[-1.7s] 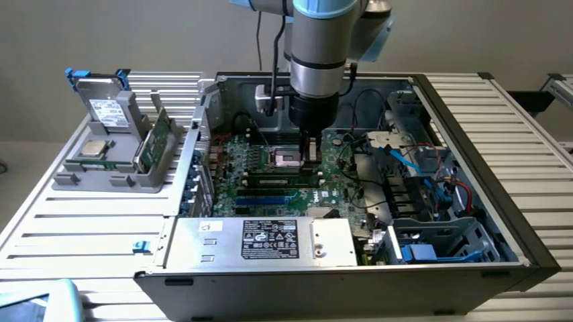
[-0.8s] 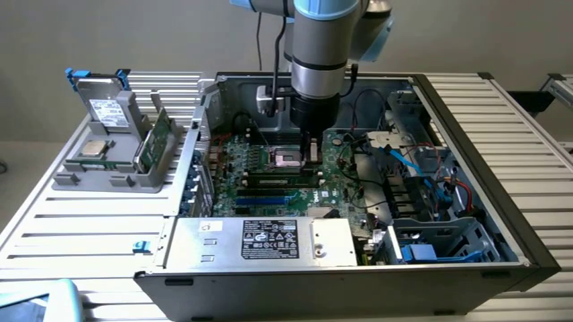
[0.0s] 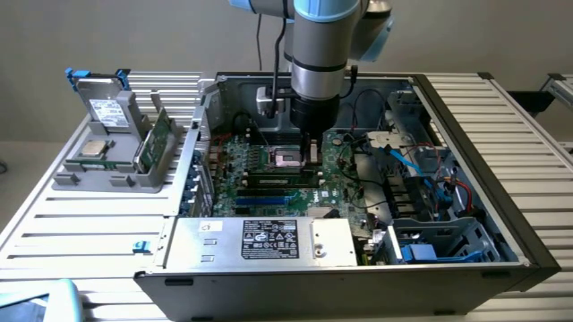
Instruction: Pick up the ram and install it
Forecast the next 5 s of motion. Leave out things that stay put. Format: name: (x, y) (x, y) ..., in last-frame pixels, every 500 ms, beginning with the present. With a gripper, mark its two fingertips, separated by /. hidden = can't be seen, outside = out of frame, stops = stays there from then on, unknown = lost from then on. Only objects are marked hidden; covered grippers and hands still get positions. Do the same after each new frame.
gripper: (307, 175)/(307, 176) (306, 175)/(307, 176) (306, 176)/(307, 176) (305, 175)/(305, 175) (296, 174)/(296, 174) (285, 174)/(285, 174) (281, 174)/(281, 174) stops

